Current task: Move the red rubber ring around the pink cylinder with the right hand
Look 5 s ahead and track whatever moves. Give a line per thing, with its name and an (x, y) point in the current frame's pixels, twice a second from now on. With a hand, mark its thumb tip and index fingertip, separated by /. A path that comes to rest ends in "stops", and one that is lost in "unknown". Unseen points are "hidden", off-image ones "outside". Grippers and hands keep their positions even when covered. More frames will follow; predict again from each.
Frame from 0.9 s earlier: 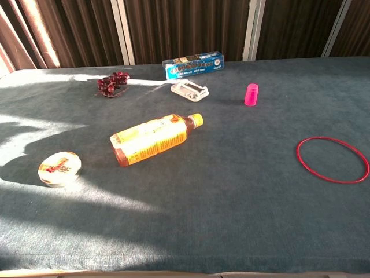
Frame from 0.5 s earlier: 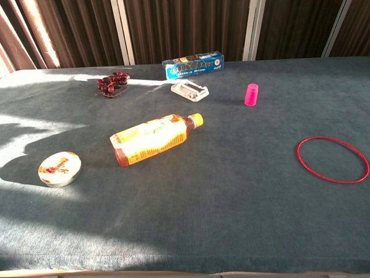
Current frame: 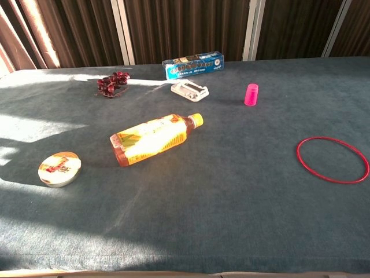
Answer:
red rubber ring: (332, 160) (332, 160) (332, 160) (332, 160) (332, 160) (332, 160) (332, 159) (335, 156) (339, 147) (323, 105) (290, 84)
right robot hand: outside outside (361, 178)/(357, 173) (358, 179)/(354, 174) (354, 181)/(350, 177) (352, 182)/(349, 178) (350, 183)/(347, 180) (351, 182)/(351, 179) (351, 174)/(351, 171) (331, 127)/(332, 125) (294, 102)/(295, 100)

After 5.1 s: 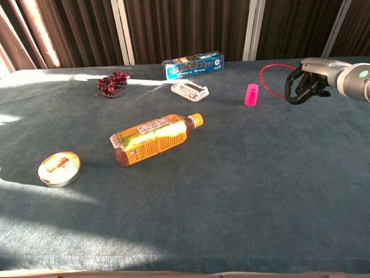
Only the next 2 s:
red rubber ring: (283, 82) (251, 90) (237, 98) (236, 104) (236, 106)
right robot hand: (286, 98)/(287, 97) (254, 106)/(255, 104) (240, 111)/(240, 107) (244, 111)/(238, 95) outside

